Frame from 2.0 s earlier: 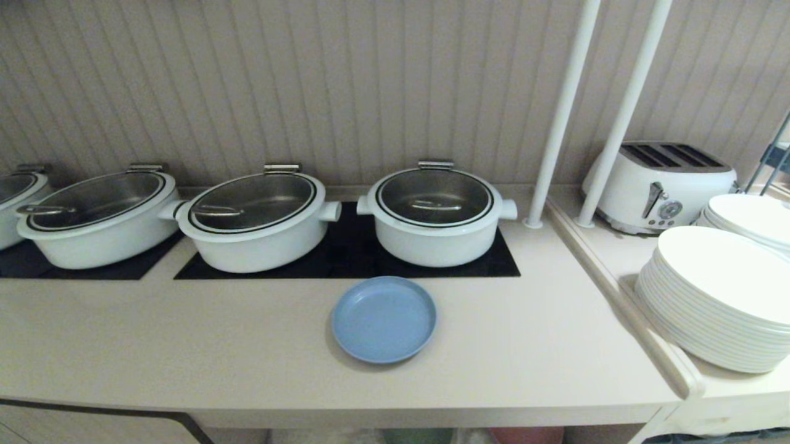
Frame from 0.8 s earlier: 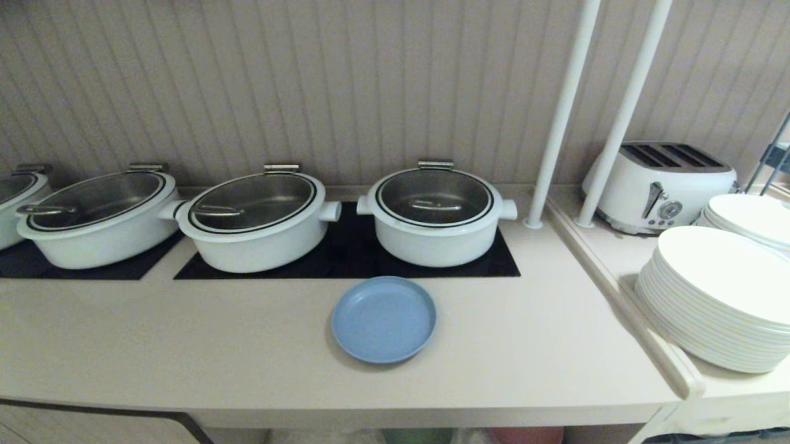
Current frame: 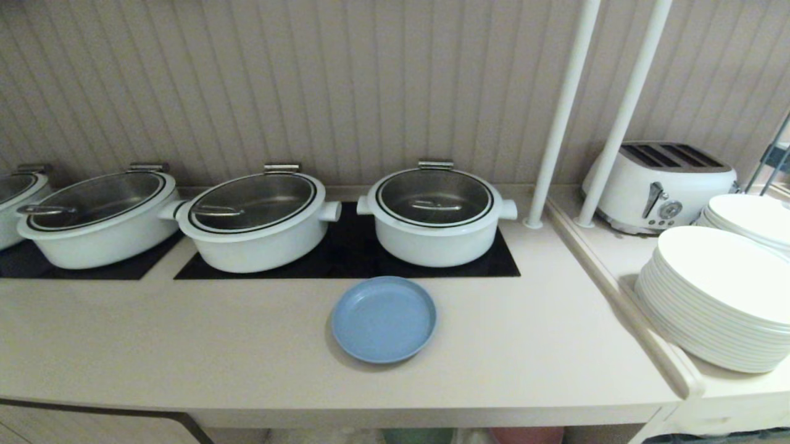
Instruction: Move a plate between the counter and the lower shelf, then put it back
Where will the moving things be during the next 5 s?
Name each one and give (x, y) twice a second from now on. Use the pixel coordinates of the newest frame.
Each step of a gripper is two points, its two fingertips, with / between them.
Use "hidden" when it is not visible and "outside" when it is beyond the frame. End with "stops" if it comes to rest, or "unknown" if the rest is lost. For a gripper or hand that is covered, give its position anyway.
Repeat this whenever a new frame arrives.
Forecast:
robot's right gripper: outside outside outside (696, 301)/(698, 299) (600, 308)/(602, 307) (521, 309)/(523, 308) (464, 300)/(466, 300) (436, 324)/(438, 324) (424, 337)/(427, 337) (427, 343)/(429, 342) (426, 344)/(433, 343)

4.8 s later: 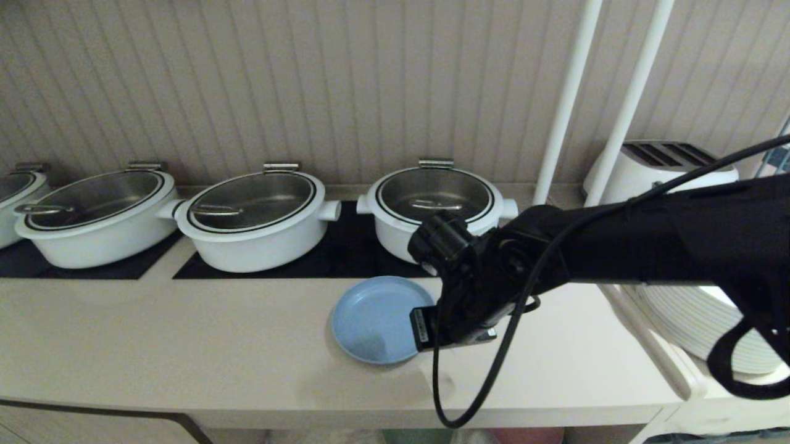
robot's right gripper: (430, 345)/(432, 345) (418, 346)/(446, 341) (417, 347)/(462, 339) (428, 345)/(476, 333) (429, 326)/(478, 315) (405, 333)/(454, 319) (397, 334)/(444, 321) stops

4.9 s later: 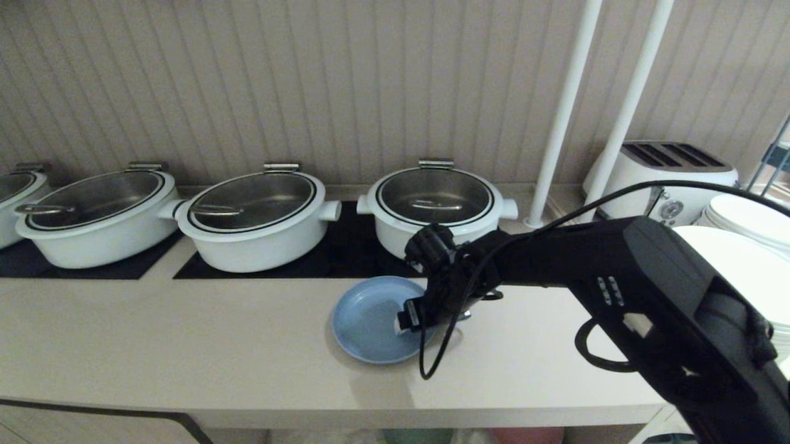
blue plate: (384, 319) (384, 319) (376, 322) (375, 330) (386, 335) (401, 331) (422, 326) (436, 334) (454, 335) (476, 338) (503, 343)
robot's right gripper: (399, 333)/(444, 321) (398, 332)/(444, 321) (412, 330)/(432, 325) (424, 326)/(429, 324) (436, 322)/(440, 321) (450, 308)/(453, 308) (471, 307)/(474, 306) (488, 315)/(491, 316) (506, 321)/(510, 322) (525, 324)/(528, 325) (563, 335)/(566, 336)

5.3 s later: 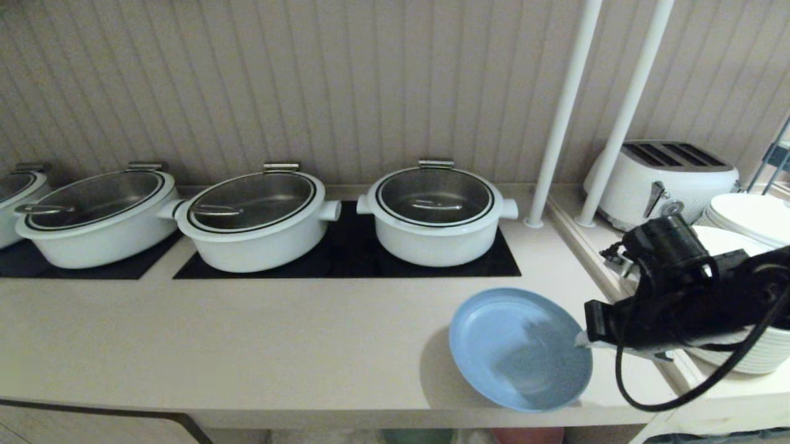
blue plate: (520, 349) (547, 374) (570, 398) (588, 423) (601, 440) (610, 443) stops
robot's right gripper: (580, 344)/(583, 345) (612, 368)/(615, 369) (641, 401)/(645, 402) (664, 432)/(668, 433) outside outside outside outside outside outside outside

